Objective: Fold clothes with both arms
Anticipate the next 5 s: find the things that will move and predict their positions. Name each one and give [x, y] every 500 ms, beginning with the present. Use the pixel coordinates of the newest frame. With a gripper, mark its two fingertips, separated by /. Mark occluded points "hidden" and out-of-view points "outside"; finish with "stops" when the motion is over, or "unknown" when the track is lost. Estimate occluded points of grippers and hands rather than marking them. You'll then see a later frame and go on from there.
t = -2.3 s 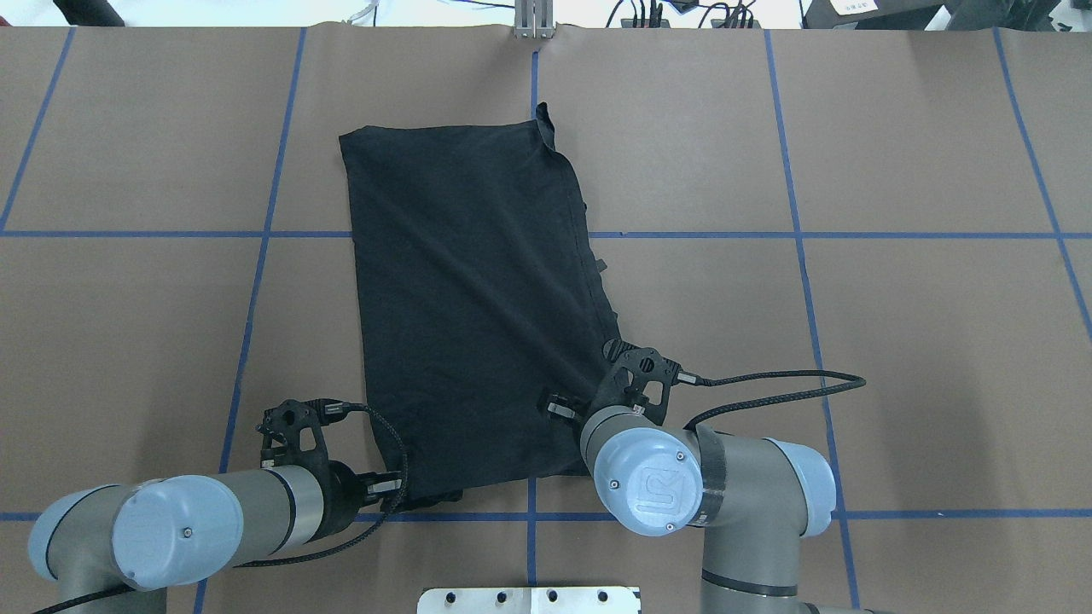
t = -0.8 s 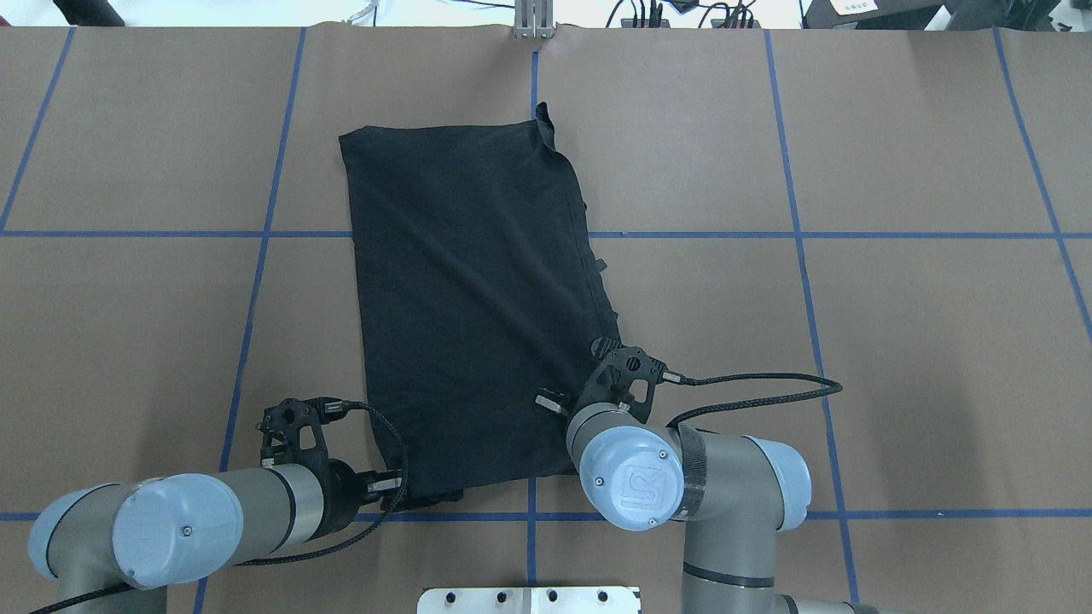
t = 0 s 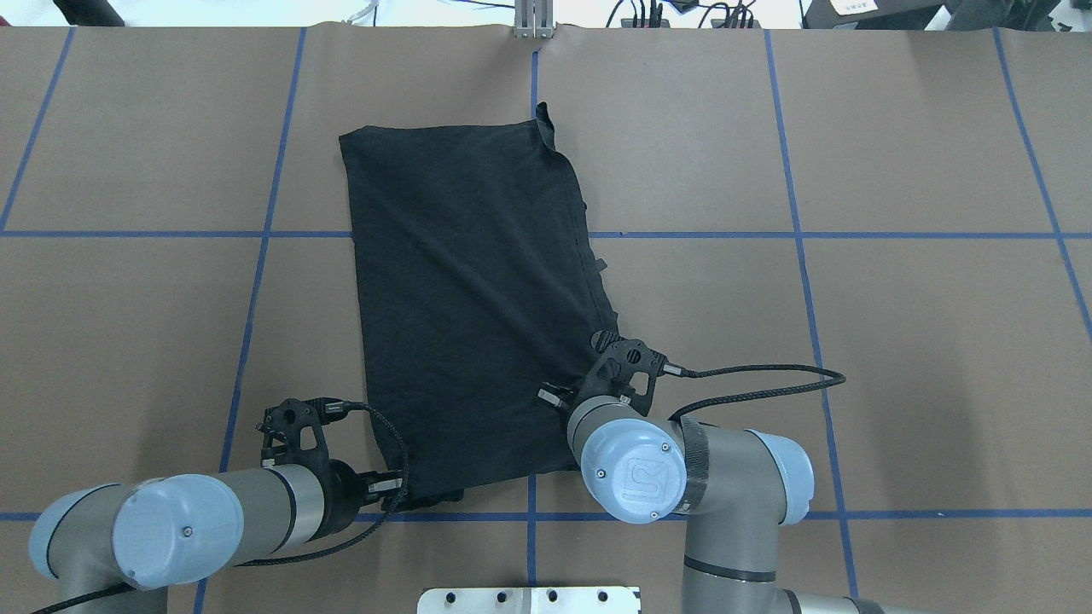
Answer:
black garment: [479, 309] [486, 324] [492, 339] [493, 335] [493, 321] [494, 290] [495, 265] [493, 251] [489, 239] [487, 228] [486, 224]
robot's left gripper: [398, 479]/[399, 479] [401, 476]/[402, 476] [397, 478]/[398, 478] [392, 435]/[392, 434] [397, 366]/[398, 366] [385, 285]/[386, 285] [383, 197]/[384, 196] [390, 161]/[391, 161] [395, 151]/[396, 151] [387, 150]/[388, 150] [370, 135]/[389, 137]
robot's right gripper: [572, 393]/[573, 393] [573, 405]/[574, 405] [576, 441]/[576, 442] [588, 403]/[589, 403] [599, 332]/[600, 332] [581, 265]/[582, 265] [576, 218]/[577, 218] [563, 186]/[563, 186] [550, 162]/[551, 162] [564, 160]/[564, 160] [550, 150]/[571, 157]

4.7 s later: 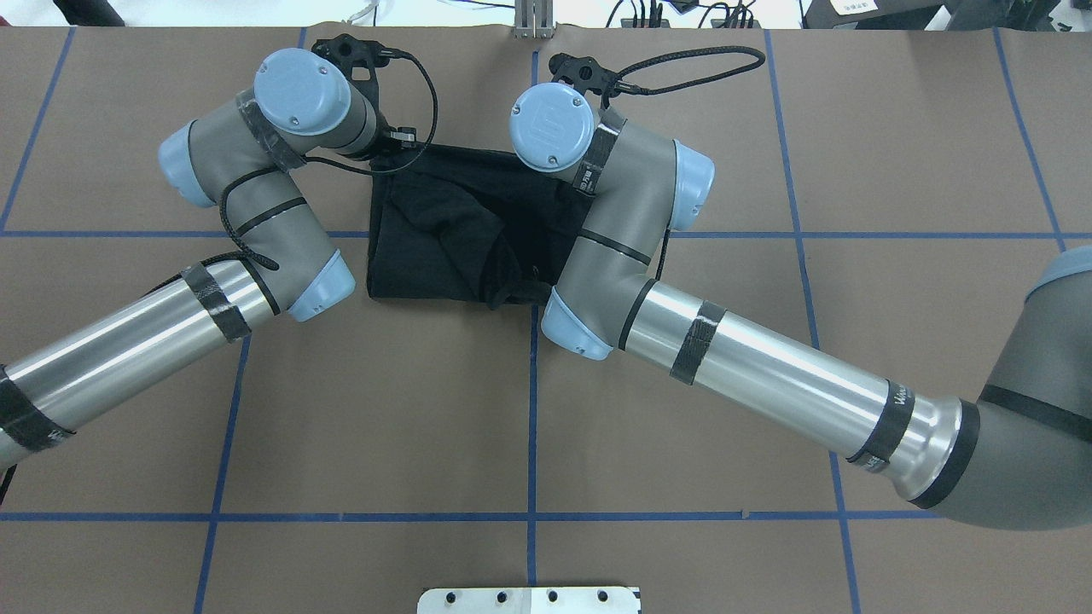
black garment: [486, 225] [486, 223] [486, 223] [486, 223] [486, 223] [486, 223] [486, 223] [485, 222] [487, 212] [501, 202] [515, 196]
robot's left gripper: [384, 149]/[386, 149] [344, 132]/[381, 137] [284, 128]/[343, 143] stops
robot's right gripper: [565, 160]/[566, 160] [538, 145]/[572, 155] [520, 183]/[586, 194] [506, 274]/[557, 276] [507, 293]/[557, 294] [525, 293]/[534, 294] [537, 272]/[537, 272] [573, 200]/[573, 200] [591, 143]/[591, 143] [629, 147]/[629, 147] [612, 119]/[650, 123]

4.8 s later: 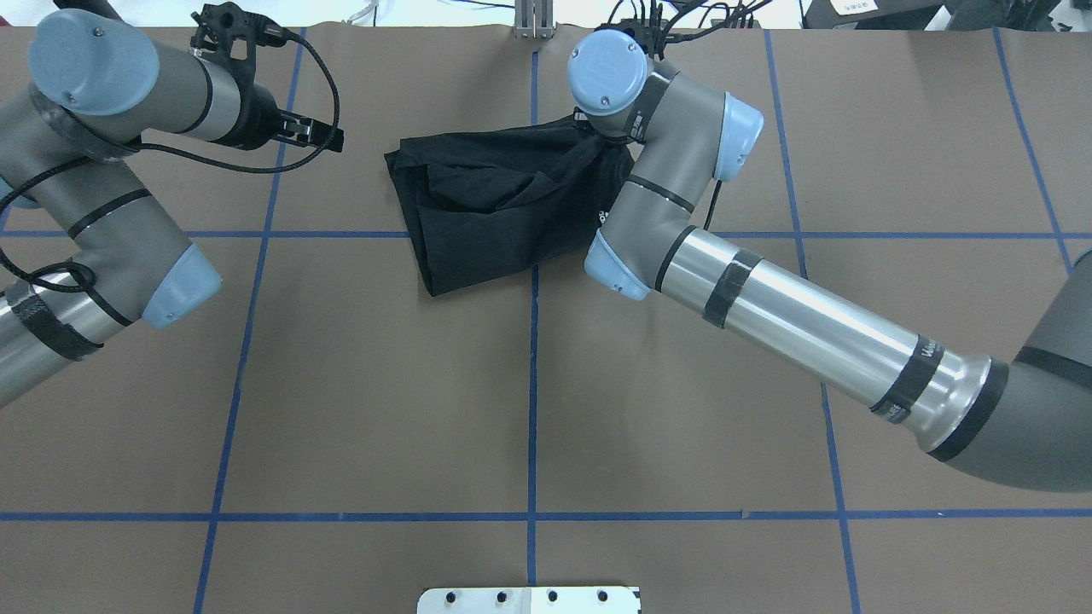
robot's left gripper: [281, 129]/[340, 144] [261, 126]/[321, 144] [119, 92]/[186, 129] outside outside outside outside stops
robot's right gripper: [617, 134]/[637, 136] [640, 112]/[705, 113] [814, 142]/[886, 132] [1075, 195]/outside outside outside outside outside outside outside outside

